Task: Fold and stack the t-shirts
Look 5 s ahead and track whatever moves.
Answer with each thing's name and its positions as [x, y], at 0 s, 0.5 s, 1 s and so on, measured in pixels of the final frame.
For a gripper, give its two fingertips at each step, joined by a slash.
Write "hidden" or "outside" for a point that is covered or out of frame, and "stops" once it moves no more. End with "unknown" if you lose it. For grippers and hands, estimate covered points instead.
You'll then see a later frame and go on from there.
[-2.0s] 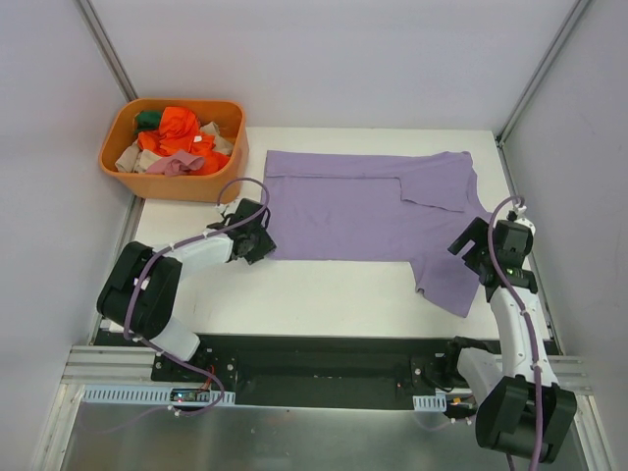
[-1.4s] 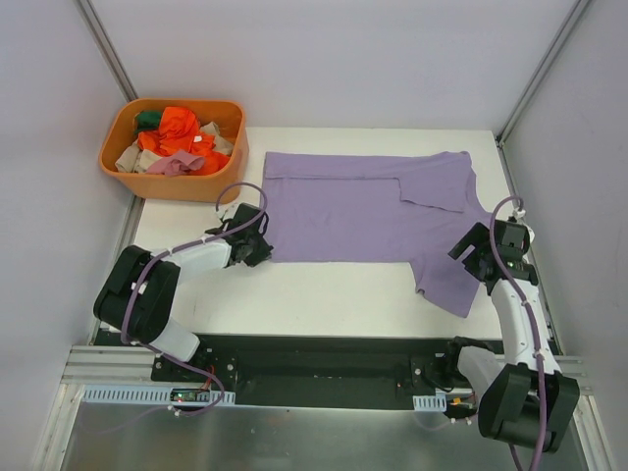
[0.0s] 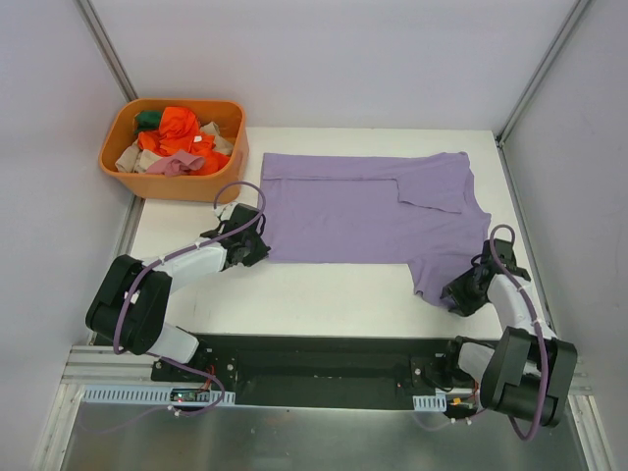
purple t-shirt: [378, 215] [378, 214] [375, 226] [373, 237] [374, 245] [372, 239] [370, 228] [368, 220] stops
robot's left gripper: [264, 254]/[265, 254] [265, 253]/[266, 252] [265, 265]/[266, 265] [263, 282]/[264, 281] [258, 280]/[259, 279] [260, 252]/[261, 252] [256, 234]/[257, 233] [255, 221]/[256, 221] [257, 214]/[258, 213] [247, 214]/[272, 198] [252, 220]/[280, 203]
robot's right gripper: [443, 298]/[451, 309] [453, 288]/[453, 288] [460, 297]/[460, 297] [468, 302]/[468, 302] [464, 303]/[464, 303] [459, 260]/[459, 260] [463, 215]/[463, 215] [464, 194]/[464, 194] [465, 186]/[465, 186] [450, 173]/[460, 184] [428, 192]/[451, 212]

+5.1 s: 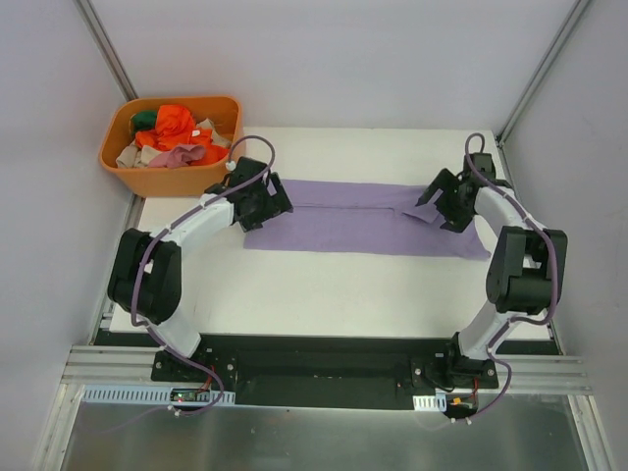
purple t-shirt: [366, 219] [366, 219] [366, 218] [366, 218] [365, 216] [363, 213] [361, 211] [359, 211] [356, 216] [353, 222] [347, 230]
robot's left gripper: [261, 224]/[290, 209] [264, 234]/[293, 221] [260, 239]/[289, 227] [280, 214]/[310, 206] [283, 236]/[313, 230] [353, 279]/[380, 281] [275, 256]/[304, 249] [267, 268]/[286, 262] [278, 265]/[281, 264] [271, 279]/[272, 279] [264, 288]/[265, 287]
robot's right gripper: [418, 205]/[441, 225] [408, 201]/[429, 220] [390, 155]/[413, 170] [411, 210]/[438, 226] [413, 211]/[435, 231] [390, 160]/[413, 174] [378, 217]/[408, 217] [323, 306]/[339, 286] [329, 316]/[339, 304] [334, 321]/[334, 321] [328, 340]/[331, 331]

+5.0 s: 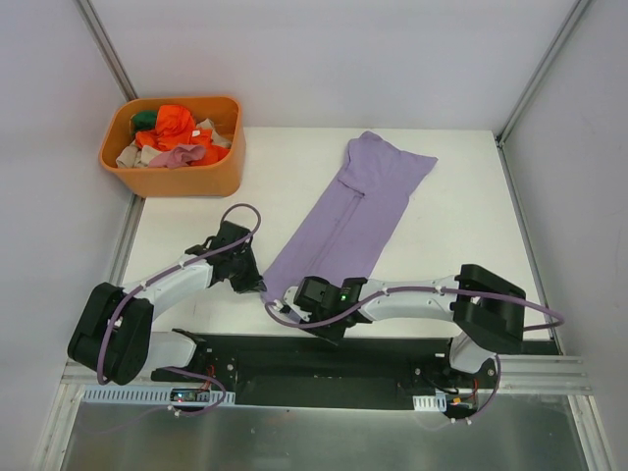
purple t-shirt: [347, 230] [347, 230] [348, 230] [349, 230] [351, 227] [353, 222] stops
robot's left gripper: [264, 288]/[265, 287] [263, 287]/[264, 287] [258, 283]/[259, 282] [251, 274]/[252, 273] [285, 224]/[286, 223] [306, 194]/[307, 194] [314, 195]/[316, 194] [303, 200]/[330, 192] [258, 217]/[288, 207] [241, 234]/[271, 221] [254, 236]/[279, 224]
robot's right gripper: [328, 340]/[331, 331] [326, 337]/[331, 326] [320, 339]/[320, 338] [311, 333]/[311, 332] [347, 281]/[347, 281] [369, 247]/[369, 247] [375, 245]/[375, 245] [372, 241]/[398, 233] [333, 247]/[359, 237] [325, 218]/[351, 210] [339, 226]/[365, 216]

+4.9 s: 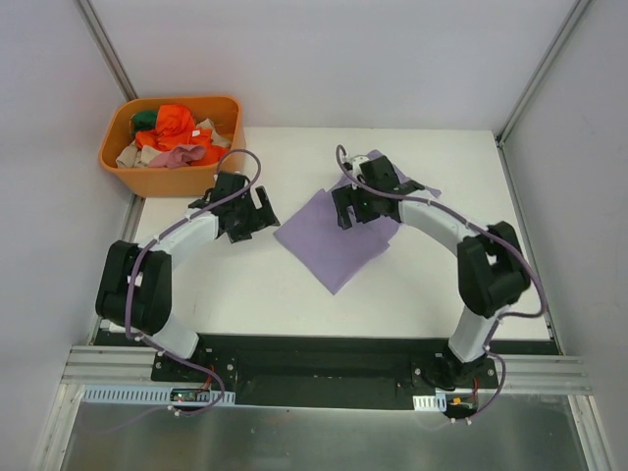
purple t-shirt: [354, 219] [354, 219] [355, 219] [355, 219] [344, 227] [318, 244] [312, 244] [325, 233] [334, 230] stops
robot's left gripper: [252, 235]/[278, 223] [270, 241]/[286, 234] [280, 234]/[281, 234] [280, 235]/[281, 235] [269, 238]/[270, 238] [239, 221]/[240, 221] [259, 197]/[260, 196] [301, 173]/[302, 172] [331, 177]/[332, 176] [332, 176]/[359, 172] [352, 178]/[376, 176]
robot's right gripper: [340, 223]/[367, 213] [315, 284]/[336, 267] [317, 302]/[336, 278] [326, 296]/[333, 285] [323, 298]/[323, 298] [293, 303]/[293, 303] [324, 264]/[324, 264] [359, 241]/[359, 241] [373, 243]/[374, 243] [364, 242]/[393, 238] [342, 250]/[366, 251]

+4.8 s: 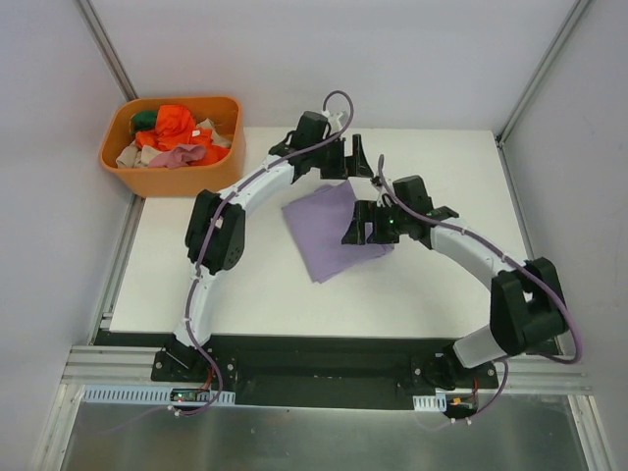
purple t-shirt: [336, 232] [336, 233] [333, 242] [333, 244] [333, 244] [335, 243] [344, 239] [401, 215] [439, 204] stops
robot's left gripper: [349, 176]/[373, 173] [340, 187]/[365, 184] [299, 208]/[327, 201] [266, 199]/[299, 192] [250, 230]/[283, 222] [250, 231]/[282, 223] [244, 231]/[275, 221] [239, 231]/[270, 220] stops
robot's right gripper: [343, 241]/[367, 241] [354, 241]/[380, 241] [366, 212]/[393, 211] [407, 201]/[439, 207] [363, 235]/[392, 239] [360, 247]/[379, 249] [378, 233]/[384, 233] [443, 200]/[448, 201] [480, 199]/[486, 201] [463, 196]/[486, 200] [423, 221]/[453, 228]

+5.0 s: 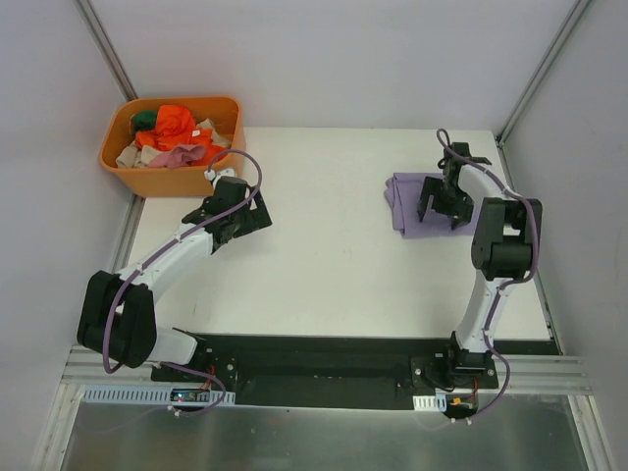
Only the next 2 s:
purple t-shirt: [435, 205] [427, 184] [420, 168] stops
robot's left gripper: [235, 229]/[267, 219] [233, 231]/[265, 221] [231, 233]/[263, 222] [229, 231]/[261, 220] [215, 226]/[247, 212]
robot's right gripper: [423, 220]/[453, 227] [419, 196]/[447, 206] [412, 177]/[437, 190] [414, 176]/[439, 191] [451, 193]/[481, 211]

